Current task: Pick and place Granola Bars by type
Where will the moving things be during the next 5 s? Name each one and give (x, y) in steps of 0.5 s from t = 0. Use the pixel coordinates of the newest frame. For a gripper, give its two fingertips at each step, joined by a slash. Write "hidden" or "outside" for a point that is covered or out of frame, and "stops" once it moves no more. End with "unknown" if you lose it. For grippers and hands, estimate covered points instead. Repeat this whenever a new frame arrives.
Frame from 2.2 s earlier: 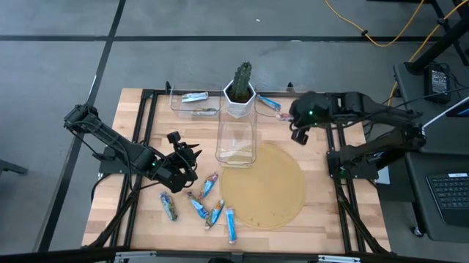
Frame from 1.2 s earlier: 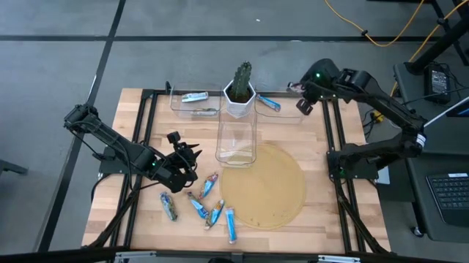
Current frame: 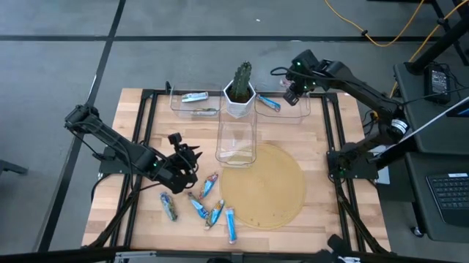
blue and red granola bar: (289, 86) (285, 89) (283, 95) (282, 96) (281, 97) (280, 100) (280, 101) stops
robot's right gripper: (291, 89)/(293, 87) (288, 93)/(290, 90) (286, 98)/(287, 96) (285, 99)/(287, 97) (282, 96)/(284, 94) (279, 102)/(281, 101) (278, 102)/(280, 100) (277, 103)/(279, 101) stops

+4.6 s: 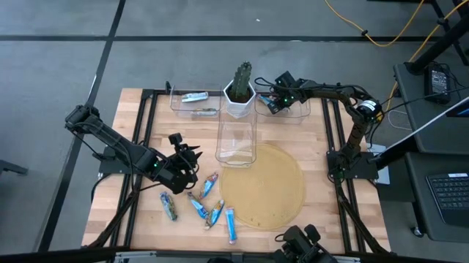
robot's left gripper: (200, 147)/(202, 152) (200, 147)/(202, 152) (200, 147)/(202, 152) (200, 147)/(202, 152) (200, 147)/(202, 152) (200, 148)/(202, 153) (200, 148)/(202, 153) (200, 158)/(201, 163) (202, 165)/(203, 170) (200, 172)/(201, 177) (196, 179)/(195, 190)
robot's right gripper: (277, 105)/(280, 103) (276, 106)/(281, 103) (279, 103)/(285, 100) (284, 104)/(289, 100) (283, 117)/(287, 111) (284, 146)/(286, 137) (280, 182)/(278, 173) (276, 187)/(274, 177) stops

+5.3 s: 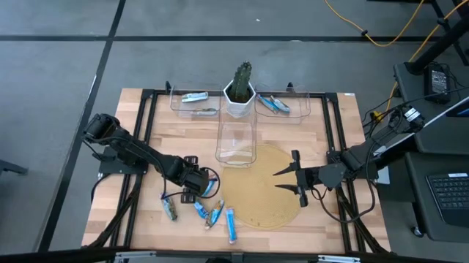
blue and red granola bar: (209, 185) (209, 185) hidden hidden (206, 182) (206, 175) (208, 171) (215, 168) (222, 163) (227, 152) (232, 142)
robot's left gripper: (197, 176)/(197, 188) (203, 181)/(202, 192) (205, 182)/(204, 194) (204, 183)/(204, 192) (203, 185)/(202, 187) (203, 179)/(203, 180) (206, 175)/(206, 176) (215, 171)/(215, 172) (220, 166)/(220, 166) (225, 152)/(224, 153) (230, 146)/(230, 147)
robot's right gripper: (274, 185)/(273, 176) (272, 187)/(271, 177) (271, 187)/(270, 177) (271, 187)/(270, 177) (272, 187)/(270, 177) (272, 187)/(270, 177) (270, 178)/(270, 169) (270, 177)/(270, 167) (270, 176)/(270, 166) (277, 160)/(276, 150) (284, 151)/(282, 140)

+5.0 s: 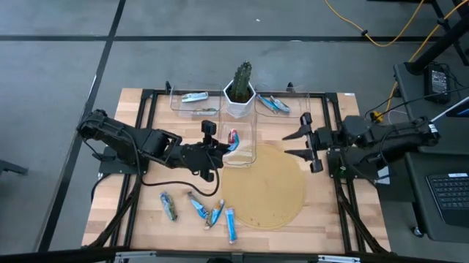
blue and red granola bar: (232, 142) (237, 141) (241, 141) (241, 141) (241, 141) (241, 141) (241, 140) (242, 137) (255, 135) (270, 136) (277, 132)
robot's left gripper: (230, 146)/(230, 147) (235, 145)/(235, 146) (238, 145)/(238, 146) (238, 145)/(238, 146) (239, 146)/(239, 147) (239, 146)/(239, 147) (239, 146)/(239, 147) (234, 141)/(234, 149) (229, 145)/(229, 155) (229, 160)/(228, 170) (220, 158)/(220, 166)
robot's right gripper: (284, 151)/(282, 140) (273, 144)/(271, 125) (262, 141)/(258, 121) (248, 144)/(243, 124) (240, 145)/(234, 125) (239, 142)/(235, 128) (237, 136)/(236, 133) (238, 130)/(237, 128) (252, 129)/(252, 127) (265, 133)/(265, 131) (269, 130)/(269, 128)

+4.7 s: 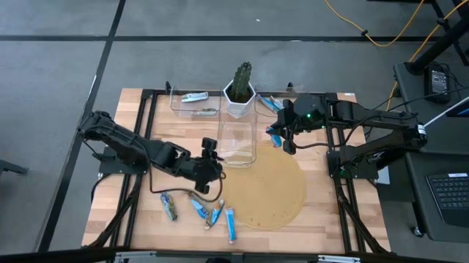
blue and red granola bar: (274, 137) (280, 129) (284, 110) (290, 97) (291, 97) (292, 97) (292, 99) (291, 105) stops
robot's left gripper: (224, 160)/(222, 168) (219, 158)/(218, 165) (218, 157)/(218, 164) (219, 156)/(219, 163) (220, 154)/(220, 161) (220, 153)/(220, 160) stops
robot's right gripper: (267, 132)/(267, 130) (271, 125)/(271, 123) (277, 107)/(278, 105) (282, 91)/(282, 90) (285, 92)/(286, 91) (285, 94)/(286, 92) (286, 91)/(287, 89) (285, 99)/(285, 97) (284, 106)/(285, 105) (283, 106)/(284, 105) (285, 106)/(288, 100)

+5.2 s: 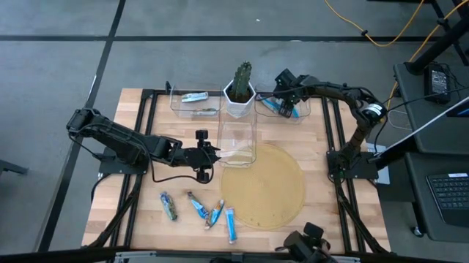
robot's left gripper: (220, 150)/(221, 157) (220, 151)/(220, 158) (212, 165)/(212, 172) (199, 183)/(198, 190) (190, 183)/(189, 190) (190, 189)/(188, 197) (193, 190)/(190, 202) (193, 192)/(191, 202) (191, 198)/(191, 198) (188, 194)/(188, 194) (190, 190)/(190, 191)
robot's right gripper: (286, 105)/(289, 99) (289, 100)/(292, 94) (280, 128)/(282, 120) (266, 171)/(266, 162) (262, 180)/(262, 171) stops

